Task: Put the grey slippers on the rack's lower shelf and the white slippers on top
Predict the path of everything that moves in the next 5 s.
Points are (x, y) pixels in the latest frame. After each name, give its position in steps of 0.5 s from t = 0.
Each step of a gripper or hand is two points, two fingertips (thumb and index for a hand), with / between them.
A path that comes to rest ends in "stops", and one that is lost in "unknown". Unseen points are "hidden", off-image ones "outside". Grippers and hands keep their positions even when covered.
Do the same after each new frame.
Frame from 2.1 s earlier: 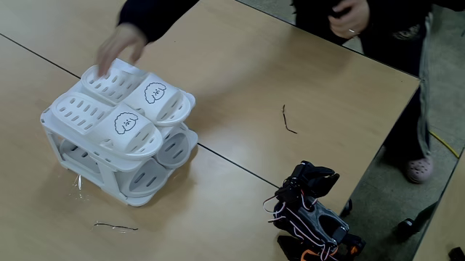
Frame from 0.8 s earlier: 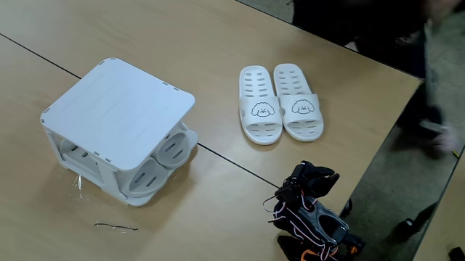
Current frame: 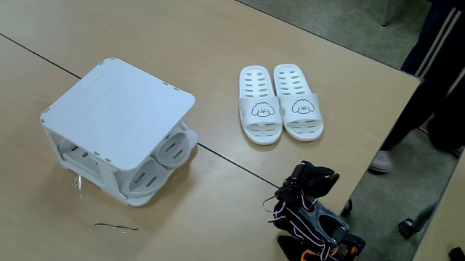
grey slipper with bear face: (140, 133) (140, 133) (228, 67) (225, 83) (222, 98) (220, 108) stops
grey slipper with bear face: (113, 163) (113, 163) (113, 163) (152, 166) (190, 170) (196, 183) (153, 210) (110, 237) stops
hand on the left: outside (214, 131)/(185, 126) (245, 78)/(238, 74) (243, 105)/(232, 105) (242, 132)/(225, 136) (245, 141)/(226, 148) (257, 122)/(236, 133) (268, 104)/(246, 117) (253, 99)/(238, 105) outside outside
hand on the right: outside (389, 17)/(381, 31) (315, 83)/(313, 98) (329, 91)/(336, 110) (343, 98)/(359, 122) (351, 103)/(373, 129) (351, 103)/(373, 129) (351, 103)/(373, 129) (321, 81)/(330, 103) outside outside
gripper: (336, 170)/(336, 170) (336, 170)/(336, 170) (336, 170)/(336, 170) (336, 170)/(336, 170) (336, 170)/(336, 170) (336, 170)/(336, 170) (336, 170)/(336, 170) (336, 170)/(336, 170) (336, 170)/(336, 170) (329, 164)/(329, 164) (213, 141)/(213, 141)

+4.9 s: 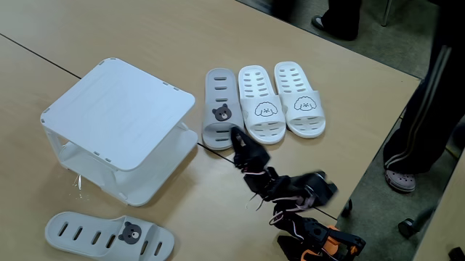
grey slipper with bear face: (110, 237) (110, 237) (110, 237) (110, 237) (105, 239) (119, 229) (171, 199) (150, 186) (130, 173) (116, 164) (116, 163)
gripper: (232, 126)/(232, 126) (179, 237)/(179, 237) (142, 246)/(146, 255) (131, 231)/(135, 241) (112, 228)/(116, 239) (127, 220)/(127, 220) (187, 187)/(187, 188) (180, 160)/(180, 160) (138, 163)/(138, 163) (116, 162)/(116, 162) (122, 162)/(126, 181)

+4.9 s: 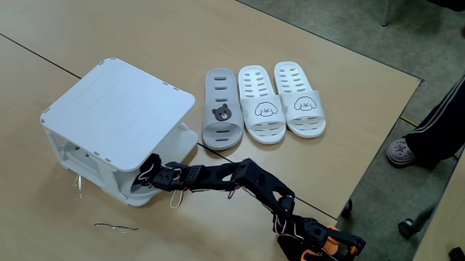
grey slipper with bear face: (222, 109) (222, 109) (222, 109) (222, 109) (223, 108) (224, 108) (227, 115) (209, 150) (189, 165) (167, 150) (145, 136)
gripper: (117, 161)/(120, 178) (151, 170)/(156, 185) (209, 131)/(208, 140) (217, 130)/(216, 136) (218, 109)/(216, 119) (221, 101)/(220, 102) (239, 103)/(239, 103) (213, 142)/(213, 142) (186, 148)/(186, 148) (152, 132)/(152, 132) (144, 126)/(144, 138)

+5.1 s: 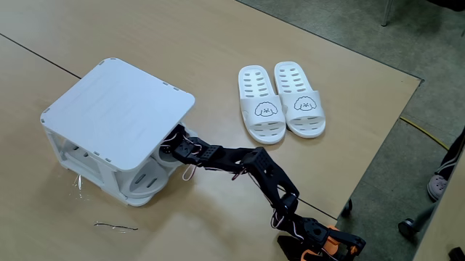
white slipper with dog face: (262, 104) (262, 104) (262, 104) (262, 104) (262, 104) (262, 104) (262, 100) (265, 84) (257, 50) (160, 111) (136, 116)
gripper: (146, 125)/(146, 141) (164, 130)/(165, 142) (148, 132)/(148, 143) (169, 138)/(170, 150) (259, 121)/(256, 129) (269, 127)/(268, 131) (262, 102)/(258, 112) (269, 78)/(269, 78) (263, 34)/(263, 34) (175, 110)/(175, 111) (111, 105)/(111, 106)

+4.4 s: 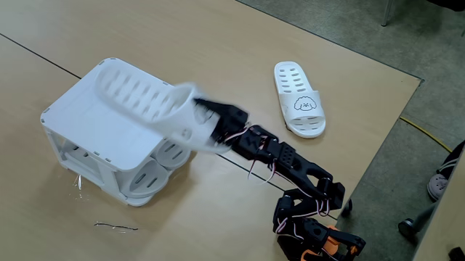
white slipper with dog face: (164, 110) (141, 115) (117, 121) (99, 125) stops
white slipper with dog face: (300, 100) (300, 100) (300, 100) (300, 100) (300, 100) (300, 100) (300, 100) (300, 98) (301, 94) (304, 83) (309, 60)
gripper: (191, 98)/(190, 99) (116, 108)/(116, 109) (108, 112)/(108, 127) (122, 111)/(123, 130) (210, 95)/(210, 96) (227, 142)/(227, 142) (306, 127)/(305, 128) (314, 101)/(309, 108) (313, 107)/(308, 115) (302, 83)/(297, 91) (311, 50)/(310, 51)

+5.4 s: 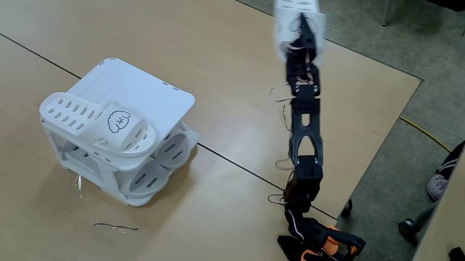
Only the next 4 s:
white slipper with dog face: (299, 16) (170, 65) (159, 75) (149, 85) (138, 94) stops
gripper: (296, 16)/(295, 16) (188, 57)/(188, 58) (149, 70)/(149, 71) (140, 77)/(140, 89) (147, 83)/(148, 101) (161, 88)/(162, 107) (202, 66)/(202, 66) (282, 129)/(282, 129) (330, 165)/(330, 165)

